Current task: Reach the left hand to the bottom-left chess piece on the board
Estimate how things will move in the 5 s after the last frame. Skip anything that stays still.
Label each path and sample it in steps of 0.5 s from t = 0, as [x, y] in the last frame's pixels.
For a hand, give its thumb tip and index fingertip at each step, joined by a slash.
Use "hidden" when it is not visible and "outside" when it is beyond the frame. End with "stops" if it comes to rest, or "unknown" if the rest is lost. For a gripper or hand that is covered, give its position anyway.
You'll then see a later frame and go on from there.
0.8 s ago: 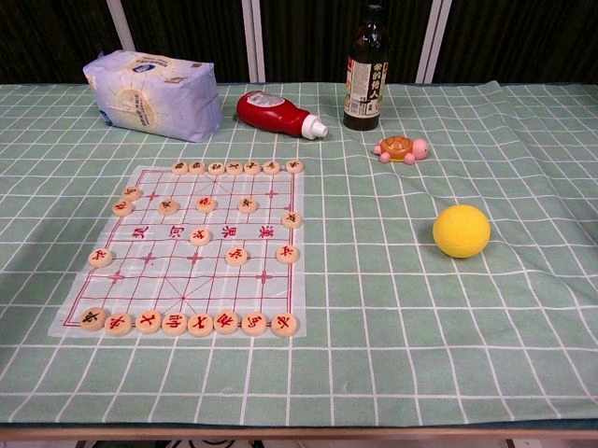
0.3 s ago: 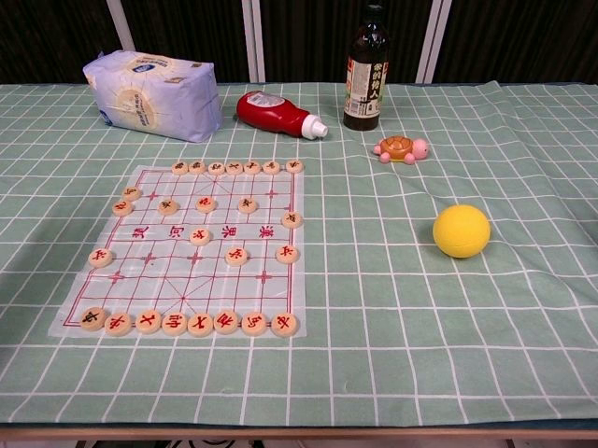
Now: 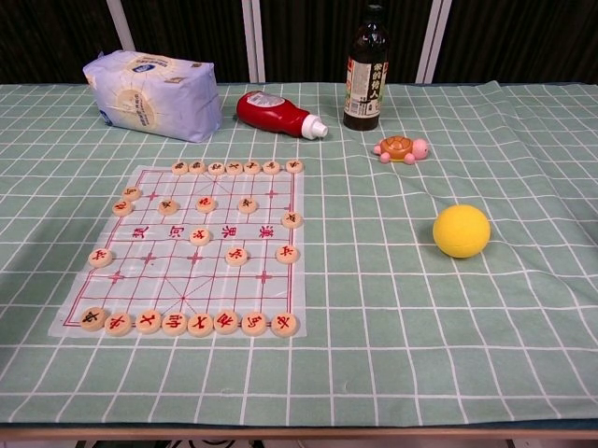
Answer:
round wooden chess piece with red character: [118, 324] [118, 324] [118, 324] [118, 324] [118, 324] [118, 324] [118, 324] [118, 322] [118, 321] [113, 309] [97, 304]
left robot hand: outside outside [0, 224]/[3, 163] [31, 313]/[60, 264] [70, 325]/[91, 282] [104, 337]/[119, 298] [113, 340]/[127, 304] [117, 336]/[129, 307] [118, 334]/[130, 309] [113, 323]/[125, 299] [96, 318]/[108, 294]

